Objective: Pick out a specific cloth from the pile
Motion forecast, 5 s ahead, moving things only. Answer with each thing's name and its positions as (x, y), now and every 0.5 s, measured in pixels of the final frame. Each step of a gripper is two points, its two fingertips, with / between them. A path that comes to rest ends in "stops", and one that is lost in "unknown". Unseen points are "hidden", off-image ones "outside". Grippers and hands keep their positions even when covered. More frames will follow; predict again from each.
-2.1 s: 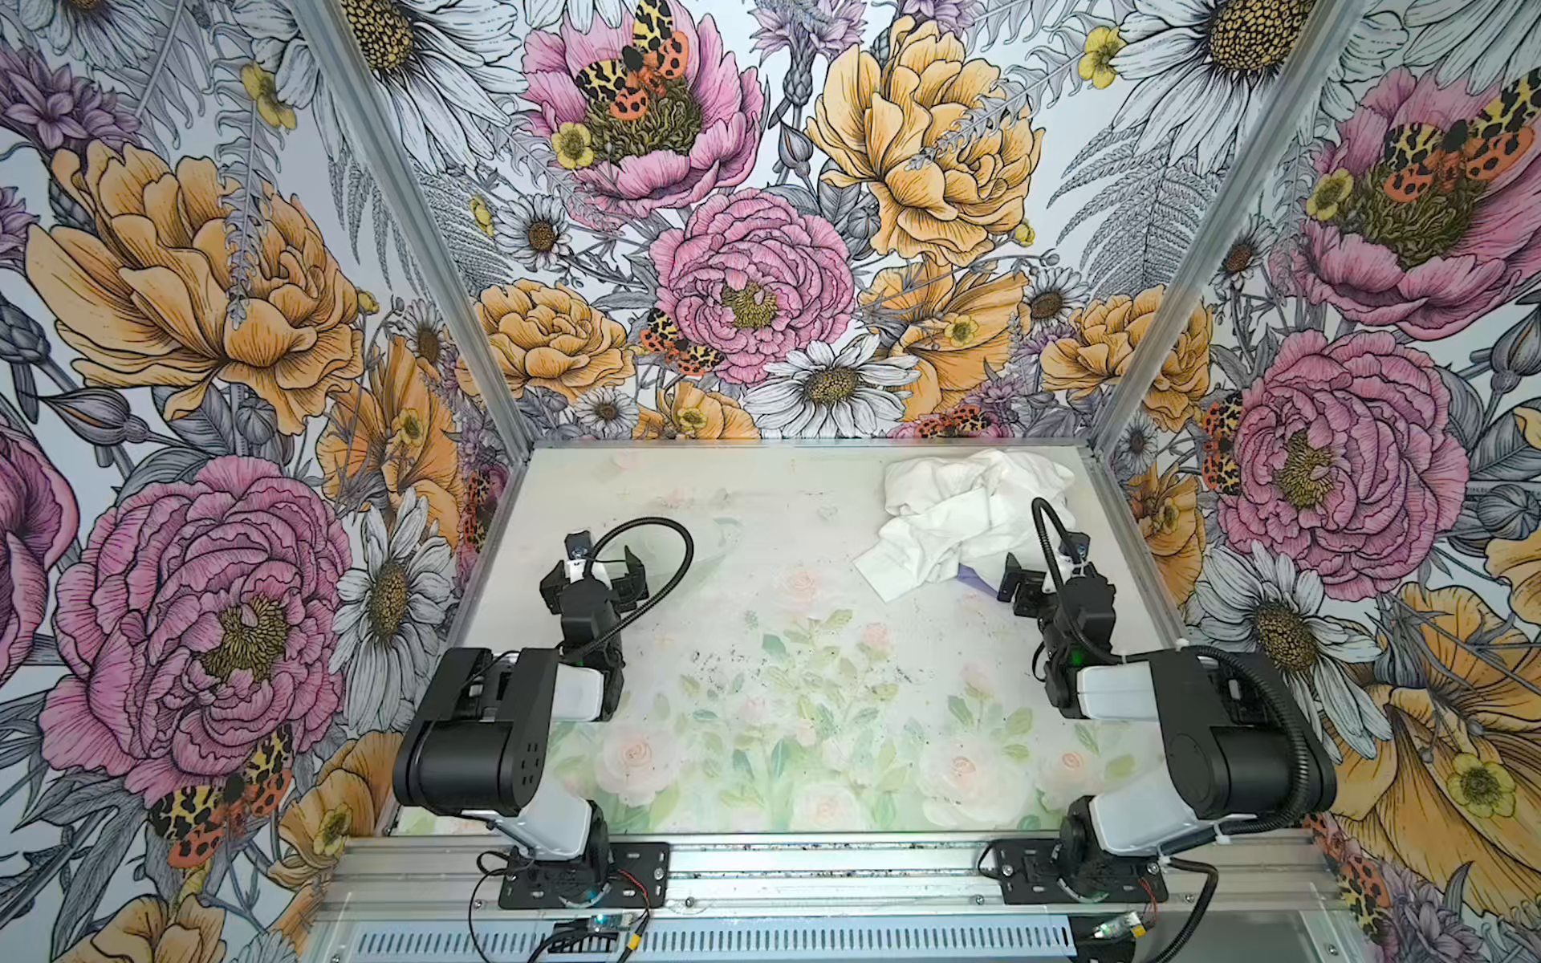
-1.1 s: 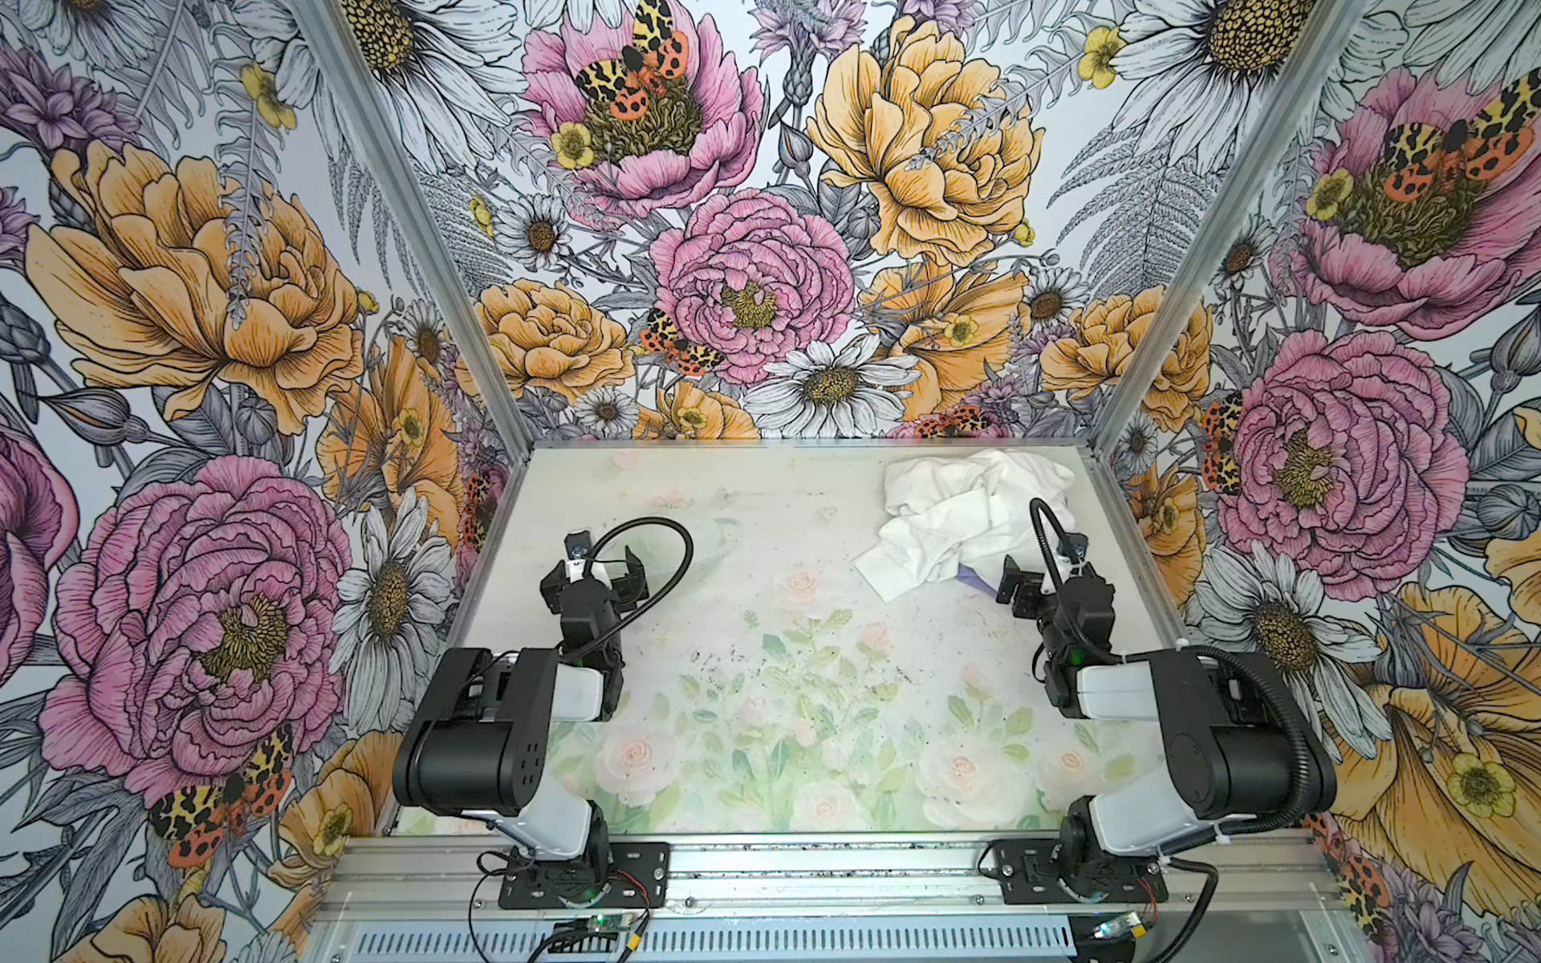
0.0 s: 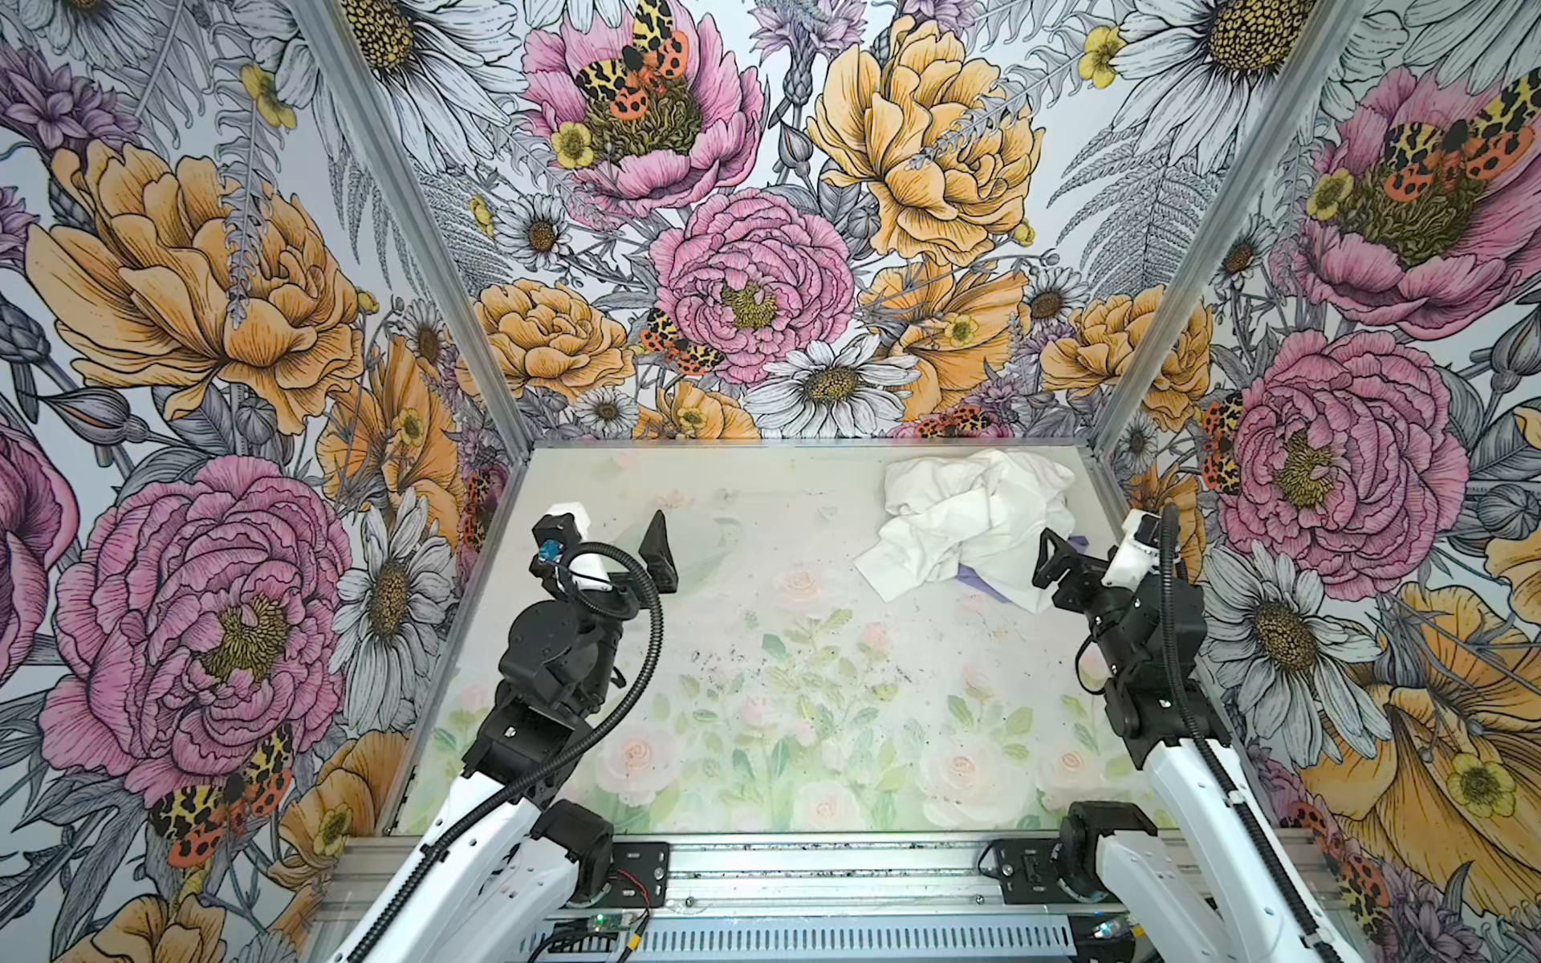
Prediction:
purple cloth: (1006, 539) (1006, 539) (1006, 539) (1006, 539) (1006, 539) (1006, 539) (1009, 536) (1014, 530) (1018, 520) (1027, 508) (1041, 495)
left gripper: (563, 520)/(660, 510) (624, 552)/(708, 569) (649, 576)/(728, 599) stops
right gripper: (1043, 532)/(1120, 547) (1096, 543)/(1148, 564) (1102, 543)/(1133, 555) (1089, 545)/(1111, 559) (1073, 537)/(1088, 559) (1076, 535)/(1081, 545) (1082, 511)/(1087, 519) (1087, 471)/(1091, 482) (1091, 430)/(1093, 442) (1101, 393)/(1103, 405) (1120, 365)/(1121, 377)

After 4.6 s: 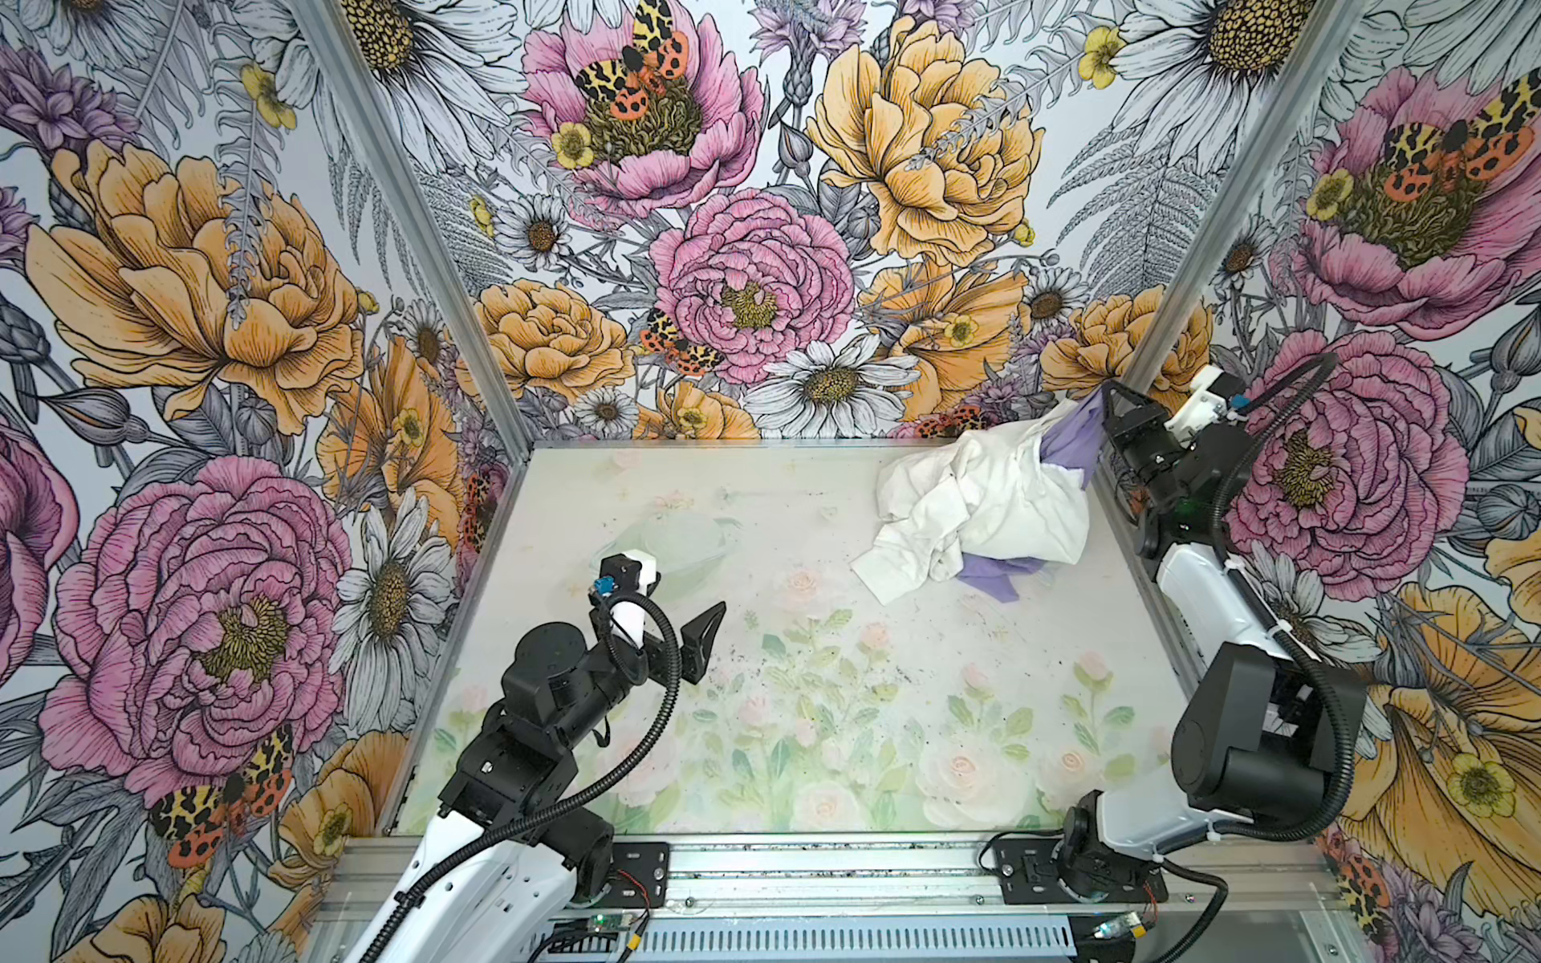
purple cloth: (1030, 503) (1045, 492) (1063, 484) (1085, 481) (1107, 475) (1072, 468) (1018, 467) (917, 464) (823, 466) (794, 483) (779, 509)
right gripper: (1105, 380)/(1108, 392) (1125, 359)/(1126, 371) (1149, 335)/(1149, 348) (1176, 304)/(1174, 319) (1180, 262)/(1176, 281) (1113, 242)/(1109, 263) (1032, 234)/(1030, 257) (952, 228)/(952, 248) (843, 242)/(846, 260) (762, 278)/(767, 295) (713, 349)/(719, 365)

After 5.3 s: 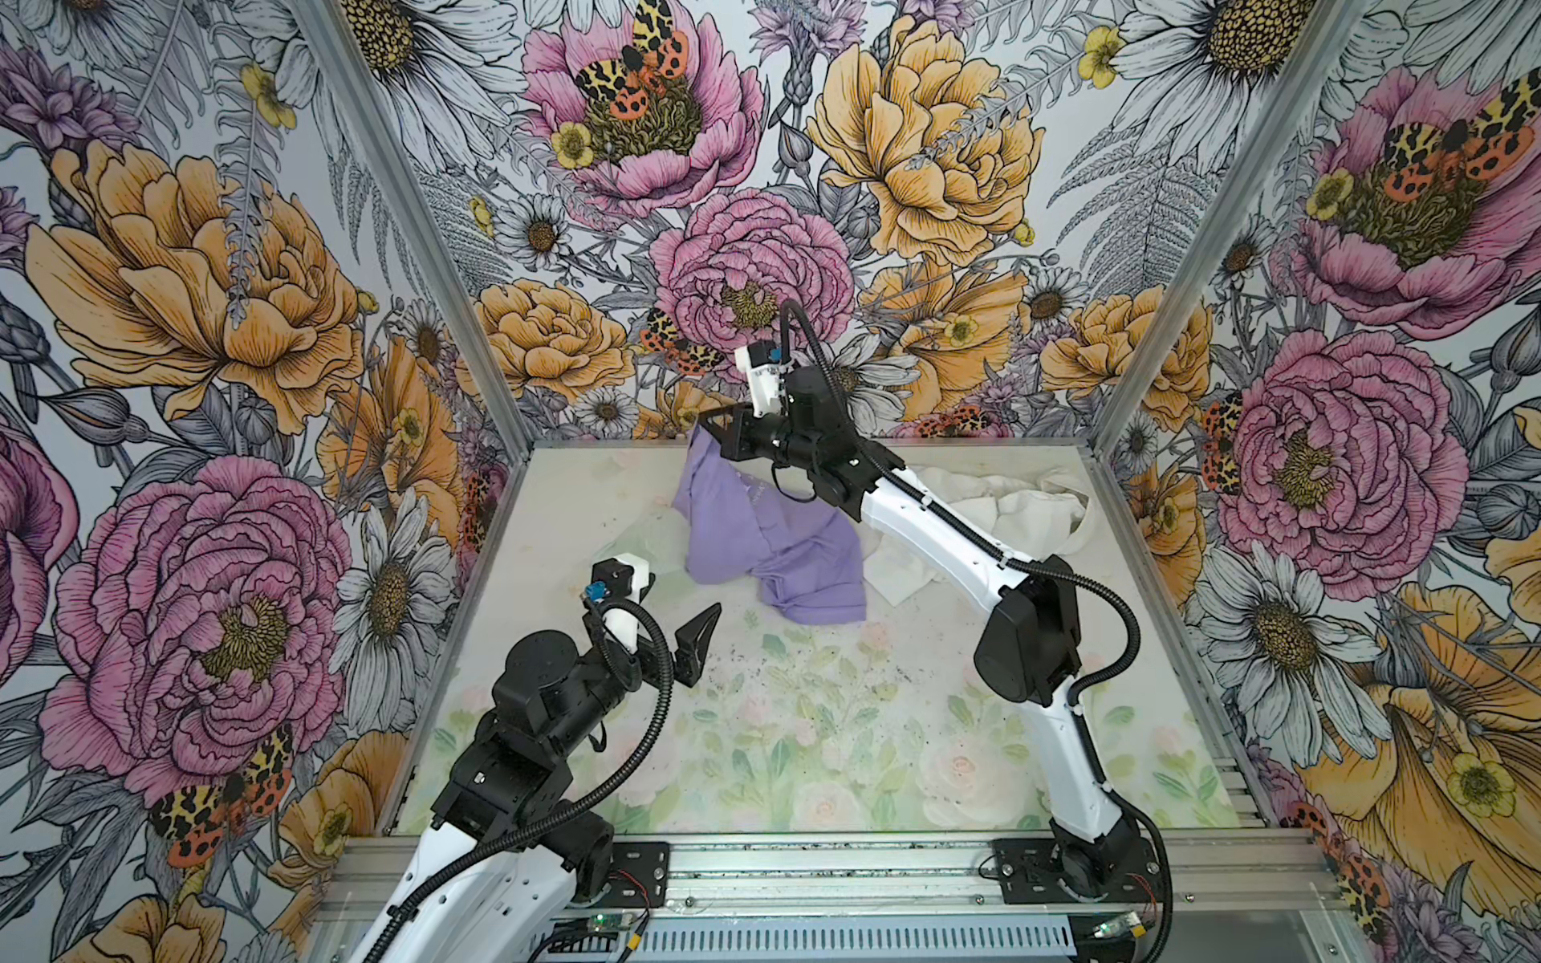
purple cloth: (770, 530) (770, 554) (770, 554) (770, 554) (770, 554) (765, 553) (742, 543) (694, 483) (669, 470) (674, 523) (672, 534)
right gripper: (698, 416)/(708, 433) (784, 496)/(789, 528) (810, 517)/(812, 551) (799, 527)/(801, 561) (796, 530)/(798, 563) (788, 546)/(791, 571) (768, 530)/(771, 545) (698, 446)/(701, 458) (678, 429)/(682, 441) (697, 507)/(699, 519) (691, 542)/(693, 554)

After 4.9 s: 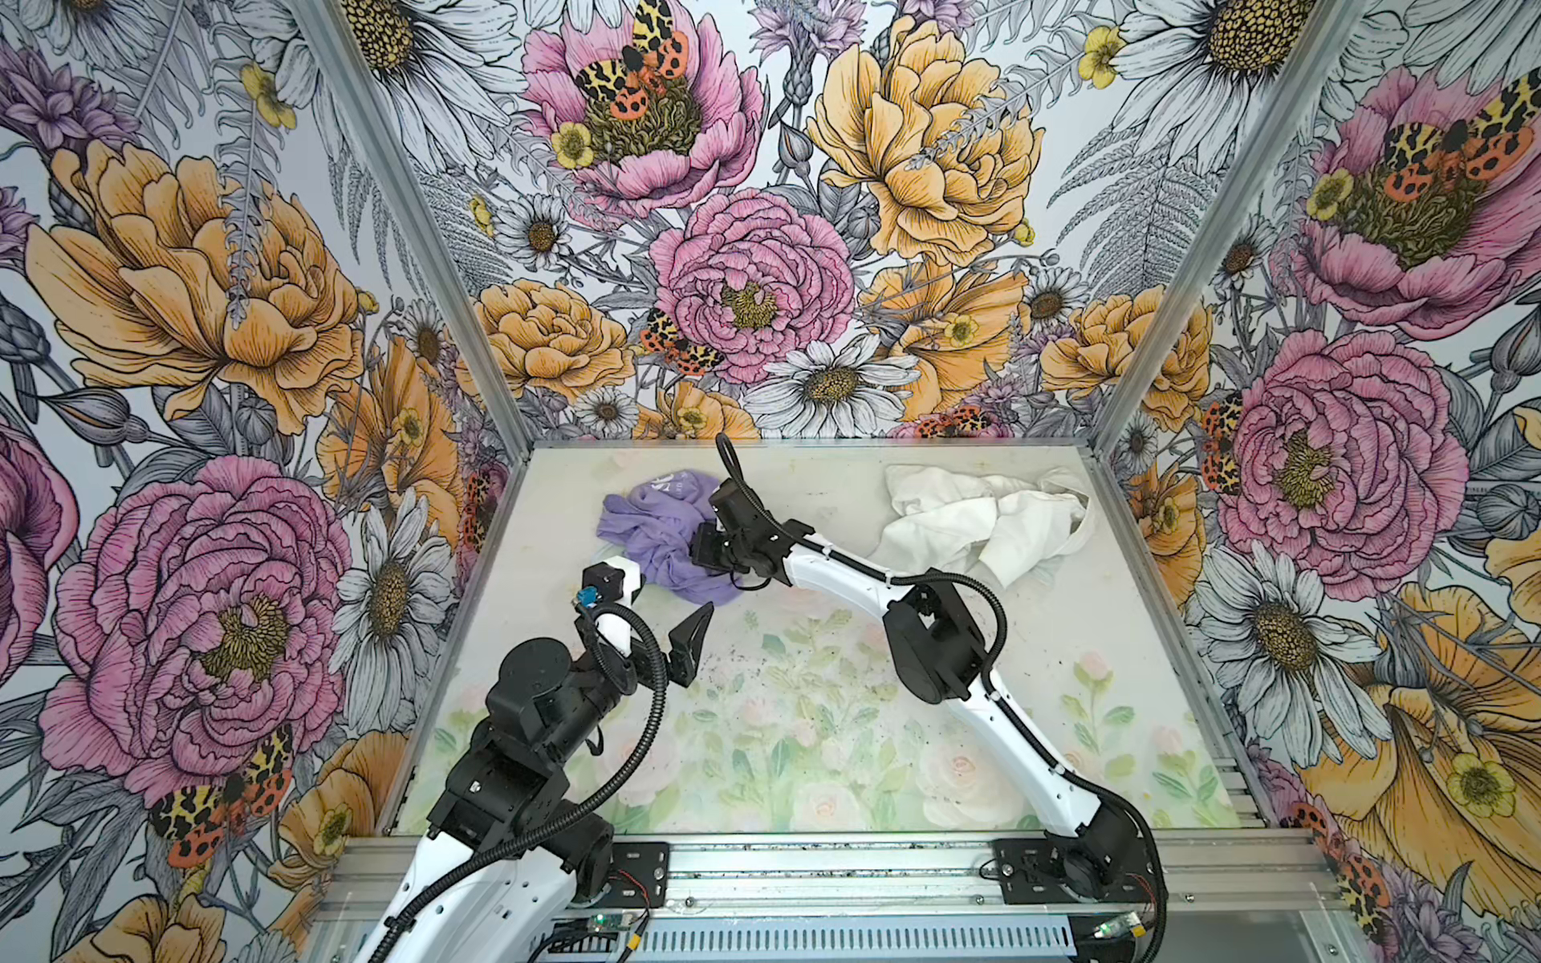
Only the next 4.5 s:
left gripper: (631, 583)/(713, 602) (628, 583)/(713, 602) (626, 583)/(710, 602) (623, 583)/(707, 599) (614, 581)/(698, 593) (575, 571)/(660, 566) (553, 591)/(627, 577) (542, 594)/(612, 577) (559, 579)/(628, 567) (559, 561)/(628, 549)
right gripper: (691, 542)/(693, 554) (691, 542)/(693, 554) (705, 515)/(708, 532) (697, 489)/(696, 511) (704, 457)/(713, 484) (819, 457)/(840, 503) (970, 533)/(1021, 558) (1025, 577)/(1088, 587) (1016, 569)/(1081, 574) (1009, 551)/(1076, 559)

